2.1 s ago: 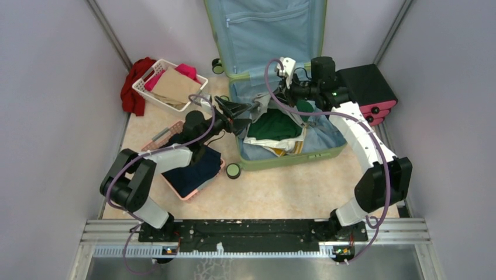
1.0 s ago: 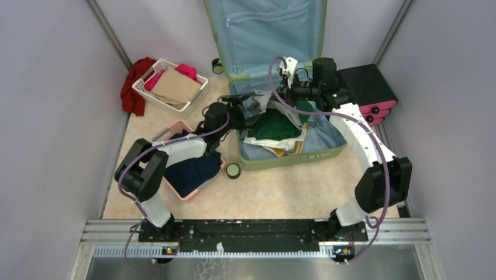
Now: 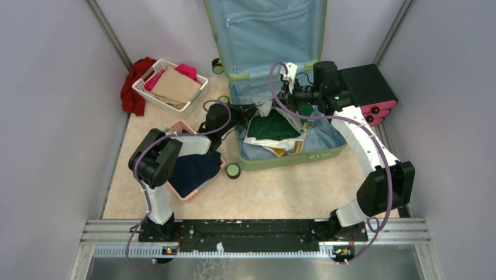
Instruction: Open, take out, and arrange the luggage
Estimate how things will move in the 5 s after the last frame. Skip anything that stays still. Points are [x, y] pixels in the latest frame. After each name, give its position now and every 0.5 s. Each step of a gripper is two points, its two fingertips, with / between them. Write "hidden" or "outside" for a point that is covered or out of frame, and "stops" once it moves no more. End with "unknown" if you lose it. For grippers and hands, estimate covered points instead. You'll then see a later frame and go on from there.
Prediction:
grey garment: [276, 111] [267, 108] [244, 116] [220, 124] [199, 132] [186, 140] [183, 155] [184, 164] [187, 167] [191, 167] [191, 163]
left gripper: [257, 105]/[257, 108] [248, 89]/[248, 92] [223, 100]/[223, 104] [199, 112]/[198, 116] [178, 123]/[177, 127] [174, 130]/[174, 135] [174, 151]/[173, 156] [170, 153]/[168, 163] [175, 155]/[173, 164] [184, 161]/[181, 166] [185, 156]/[182, 162]
right gripper: [274, 97]/[277, 101] [273, 100]/[275, 104] [247, 106]/[250, 110] [222, 112]/[224, 116] [200, 121]/[202, 124] [196, 138]/[198, 141] [197, 160]/[201, 163] [198, 166]/[207, 176] [202, 168]/[211, 179] [207, 162]/[213, 174] [211, 160]/[215, 171]

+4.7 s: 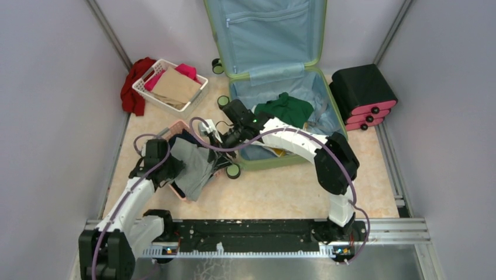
grey garment: [192, 168] [190, 160] [185, 159] [185, 159] [185, 159] [187, 159] stops
left gripper: [184, 164]/[182, 169] [183, 151]/[179, 158] [174, 142]/[168, 152] [170, 151]/[165, 161] [171, 139]/[165, 153] [180, 127]/[171, 143] [184, 146]/[175, 155] [185, 157]/[177, 162] stops
right gripper: [209, 159]/[214, 171] [210, 159]/[215, 169] [202, 156]/[212, 162] [197, 155]/[207, 163] [205, 150]/[214, 159] [235, 117]/[235, 132] [262, 124]/[264, 135] [273, 129]/[277, 139] [269, 132]/[274, 140] [270, 130]/[272, 135] [269, 128]/[271, 132]

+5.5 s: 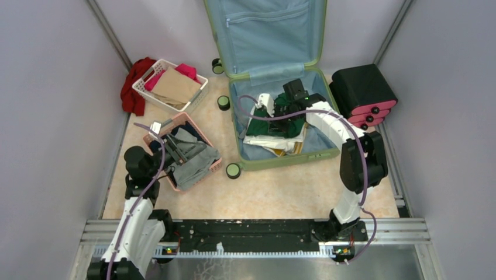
dark green garment: [279, 118] [279, 117] [280, 117] [280, 118] [280, 121] [280, 124] [272, 128] [252, 130] [228, 131] [198, 139] [185, 146]
left gripper: [188, 159]/[180, 164] [220, 142]/[217, 152] [245, 121]/[244, 138] [255, 115]/[253, 134] [259, 112]/[256, 132] [260, 121]/[259, 125] [259, 118]/[257, 122] [235, 123]/[233, 126] [207, 128]/[205, 133] [177, 139]/[176, 143] [166, 151]/[164, 156]
right gripper: [269, 125]/[270, 129] [269, 120]/[271, 124] [270, 119]/[272, 123] [271, 120]/[273, 124] [273, 121]/[274, 125] [273, 125]/[274, 130] [277, 125]/[276, 141] stops

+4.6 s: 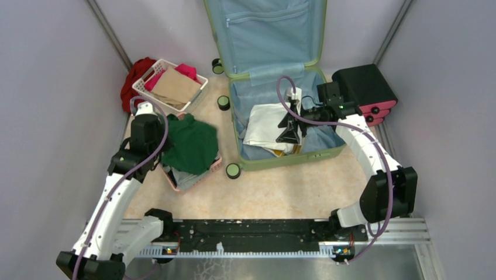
dark green garment: [189, 144] [183, 147] [183, 152] [184, 155] [182, 157] [179, 158] [177, 160] [176, 161] [176, 162] [175, 157] [175, 153]
left gripper: [171, 143]/[169, 148] [164, 154]/[162, 158] [168, 162]/[165, 167] [173, 167]/[168, 174] [173, 156]/[165, 168] [175, 142]/[164, 155] [193, 132]/[178, 141] [196, 133]/[183, 139] [193, 136]/[184, 139] [178, 126]/[173, 129] [192, 111]/[177, 124]
right gripper: [278, 126]/[277, 142] [277, 130]/[274, 145] [272, 133]/[271, 147] [270, 135]/[269, 149] [270, 138]/[270, 151] [272, 140]/[273, 152] [274, 139]/[275, 152] stops

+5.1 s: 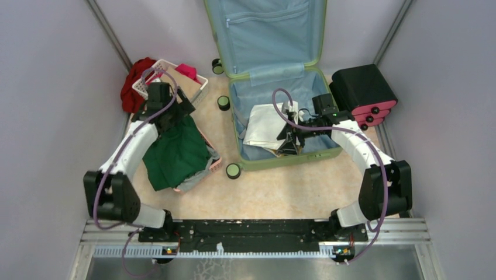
left gripper: [194, 109]/[177, 123] [202, 128]/[191, 145] [201, 139]/[188, 157] [202, 140]/[189, 158] [207, 140]/[192, 157] [222, 135]/[204, 150] [239, 124]/[224, 139] [254, 117]/[238, 133] [266, 115]/[250, 132] [269, 114]/[257, 130] [270, 116]/[264, 125]
right gripper: [277, 138]/[277, 152] [278, 133]/[276, 150] [256, 137]/[260, 146] [256, 135]/[259, 142] [260, 130]/[262, 134] [267, 122]/[269, 126] [267, 122]/[270, 126] [271, 120]/[273, 124] [273, 119]/[275, 123] [274, 120]/[276, 126] [277, 122]/[277, 132]

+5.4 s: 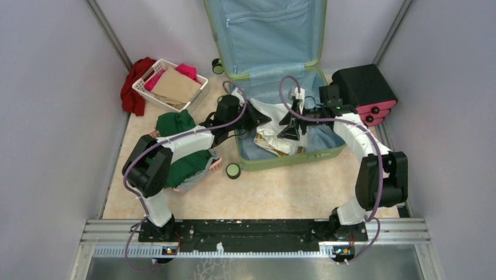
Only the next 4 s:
white cloth: [277, 128] [278, 126] [278, 128] [278, 129] [276, 127] [269, 122] [247, 120] [221, 128] [205, 135]
left gripper: [271, 118]/[269, 121] [270, 123]/[268, 126] [271, 129]/[269, 132] [273, 134]/[270, 138] [273, 131]/[270, 135] [267, 126]/[265, 129] [248, 124]/[246, 127] [219, 133]/[217, 137] [198, 142]/[196, 148]
right gripper: [280, 123]/[277, 137] [283, 100]/[280, 110] [270, 96]/[276, 103] [262, 97]/[272, 101] [264, 96]/[271, 100] [261, 87]/[264, 91] [235, 83]/[238, 87] [200, 95]/[203, 99] [178, 105]/[181, 109]

